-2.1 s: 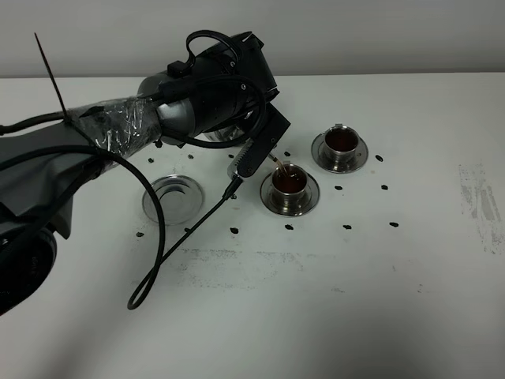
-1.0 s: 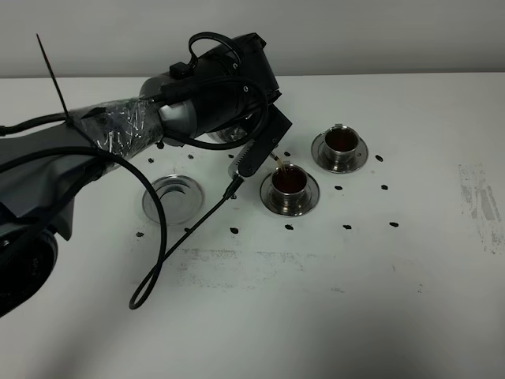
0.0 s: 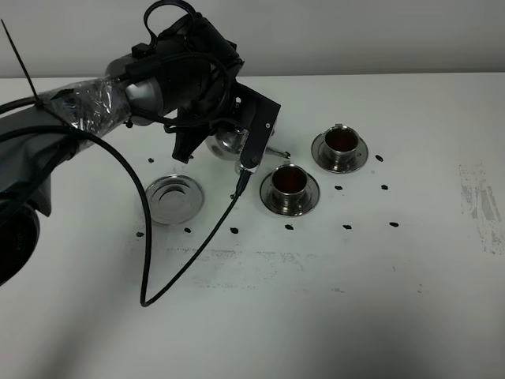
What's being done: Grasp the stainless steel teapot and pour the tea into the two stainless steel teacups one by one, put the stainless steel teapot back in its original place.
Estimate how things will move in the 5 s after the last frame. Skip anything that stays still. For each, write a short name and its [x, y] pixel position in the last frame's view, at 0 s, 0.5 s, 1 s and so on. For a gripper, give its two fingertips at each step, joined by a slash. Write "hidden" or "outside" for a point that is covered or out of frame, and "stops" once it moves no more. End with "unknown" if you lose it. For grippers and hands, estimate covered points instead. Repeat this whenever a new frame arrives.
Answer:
stainless steel teapot: [235, 132] [247, 157] [258, 181] [273, 205] [280, 227] [282, 236] [229, 184] [181, 170] [163, 173] [169, 180] [171, 182]
black robot gripper: [200, 137]/[207, 126] [209, 166]/[215, 154] [219, 195]/[223, 183] [234, 222]/[236, 209] [245, 244]/[247, 232] [247, 252]/[249, 240] [201, 210]/[195, 200] [161, 199]/[151, 192] [147, 204]/[136, 198] [153, 210]/[142, 204] [156, 210]/[145, 205]

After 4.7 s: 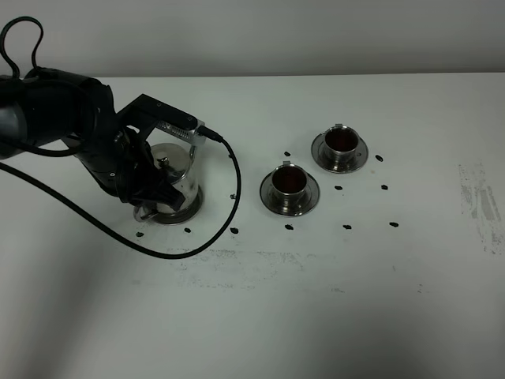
black robot gripper: [155, 208]/[144, 203] [156, 212]/[145, 206] [155, 211]/[144, 205] [157, 212]/[146, 206] [161, 215]/[138, 204] [144, 196]/[125, 177] [87, 156]/[91, 106] outside outside outside outside

